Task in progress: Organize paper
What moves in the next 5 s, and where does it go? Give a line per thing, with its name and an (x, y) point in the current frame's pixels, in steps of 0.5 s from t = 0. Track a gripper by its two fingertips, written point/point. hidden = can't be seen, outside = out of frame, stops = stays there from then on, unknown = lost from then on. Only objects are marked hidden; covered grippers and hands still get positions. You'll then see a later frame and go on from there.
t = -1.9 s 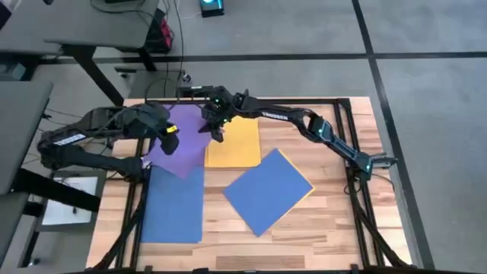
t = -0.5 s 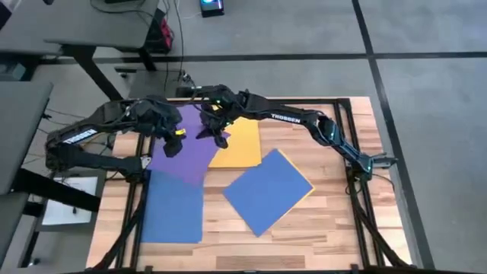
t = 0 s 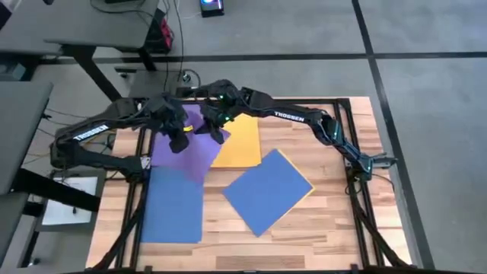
purple paper sheet: (188, 141) (182, 139) (179, 137) stops
left gripper: (190, 133)/(191, 131) (185, 122)/(186, 119) (179, 114)/(181, 111) (177, 106)/(178, 104) (176, 107)/(179, 103) (174, 110)/(182, 102) (172, 111)/(182, 100) (168, 109)/(181, 96) (171, 110)/(184, 98) (189, 125)/(198, 112) (224, 155)/(231, 143)
right gripper: (194, 134)/(199, 122) (219, 117)/(223, 105) (226, 106)/(231, 96) (229, 107)/(232, 95) (229, 110)/(231, 97) (229, 111)/(231, 98) (229, 112)/(231, 100) (230, 110)/(233, 98) (244, 108)/(247, 96) (270, 121)/(268, 108) (275, 150)/(274, 140)

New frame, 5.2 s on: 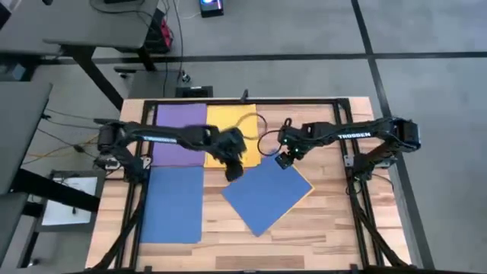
left gripper: (237, 167)/(243, 155) (251, 186)/(256, 179) (257, 193)/(261, 188) (258, 192)/(261, 188) (259, 191)/(262, 187) (261, 187)/(264, 183) (262, 183)/(265, 179) (261, 186)/(263, 182) (260, 189)/(263, 185) stops
right gripper: (278, 161)/(276, 152) (282, 165)/(280, 156) (284, 166)/(282, 157) (285, 166)/(282, 157) (285, 165)/(282, 156) (282, 167)/(280, 159) (279, 169)/(277, 161) (279, 169)/(278, 161) (282, 171)/(281, 164) stops

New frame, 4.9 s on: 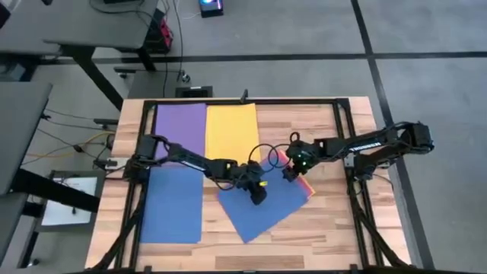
pink paper sheet: (263, 196) (262, 197) (262, 197) (261, 197) (260, 197) (256, 199) (254, 199) (254, 199) (254, 199) stops
stack of mixed colored paper: (268, 191) (268, 191) (268, 191) (267, 191) (266, 192) (263, 193) (262, 194) (262, 194) (260, 194) stops
right gripper: (283, 174)/(282, 168) (287, 171)/(286, 165) (285, 175)/(284, 169) (285, 177)/(284, 170) (285, 179)/(284, 172) (283, 182)/(282, 175) (282, 183)/(281, 177) (282, 183)/(281, 177) (282, 184)/(280, 177) (281, 187)/(279, 179) (280, 190)/(278, 180)

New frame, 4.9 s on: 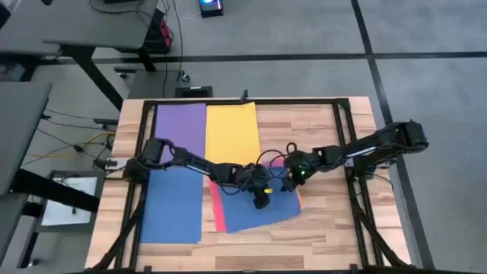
blue paper sheet: (257, 198) (257, 199) (260, 199) (260, 199) (260, 199) (259, 199) (256, 196) (250, 189) (244, 181) (240, 173) (236, 165)
left gripper: (266, 196)/(269, 192) (266, 196)/(269, 192) (267, 196)/(270, 192) (267, 196)/(270, 192) (266, 195)/(270, 191) (266, 194)/(269, 190) (233, 169)/(237, 162) (222, 160)/(223, 151) (225, 159)/(224, 152) (229, 159)/(228, 153) (234, 158)/(233, 155)
right gripper: (281, 190)/(279, 180) (278, 189)/(277, 180) (276, 189)/(276, 182) (277, 190)/(277, 185) (278, 189)/(278, 185) (278, 186)/(279, 184) (273, 182)/(274, 180) (265, 178)/(265, 175) (257, 171)/(257, 168) (250, 162)/(252, 160) (244, 154)/(246, 151)

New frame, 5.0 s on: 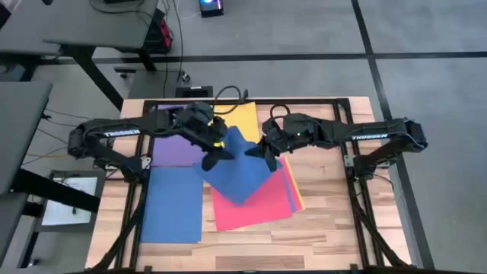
blue paper sheet: (236, 165) (216, 163) (196, 161) (190, 171) (184, 181) (180, 190) (177, 197) (173, 205) (173, 206) stops
left gripper: (234, 158)/(233, 155) (214, 148)/(215, 145) (195, 139)/(197, 135) (184, 146)/(186, 143) (173, 153)/(175, 150) (167, 162)/(169, 159) (166, 172)/(169, 169) (166, 183)/(168, 180) (165, 186)/(168, 182) (156, 192)/(163, 186) (151, 195)/(159, 189)
right gripper: (244, 154)/(246, 151) (259, 154)/(261, 147) (274, 154)/(277, 143) (272, 156)/(276, 145) (270, 158)/(275, 147) (268, 159)/(274, 149) (268, 159)/(273, 149) (267, 159)/(273, 149) (267, 162)/(272, 152) (264, 174)/(267, 164) (239, 193)/(240, 185)

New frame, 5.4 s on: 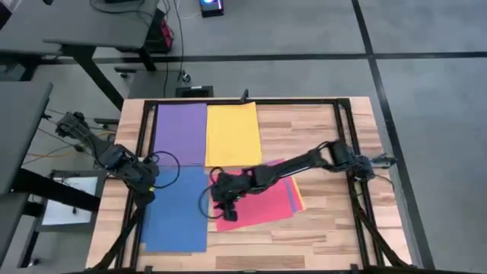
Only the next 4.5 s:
left gripper: (148, 196)/(156, 190) (148, 196)/(156, 190) (149, 196)/(156, 190) (150, 196)/(157, 191) (150, 196)/(157, 191) (150, 196)/(157, 191) (150, 196)/(158, 191) (159, 198)/(167, 192) (184, 219)/(193, 214) (203, 238)/(211, 234)
right gripper: (214, 209)/(214, 202) (207, 214)/(207, 208) (206, 215)/(206, 208) (204, 211)/(204, 204) (203, 221)/(203, 214) (202, 231)/(202, 225) (199, 238)/(200, 231) (206, 215)/(206, 208) (254, 167)/(254, 162) (285, 154)/(286, 151)

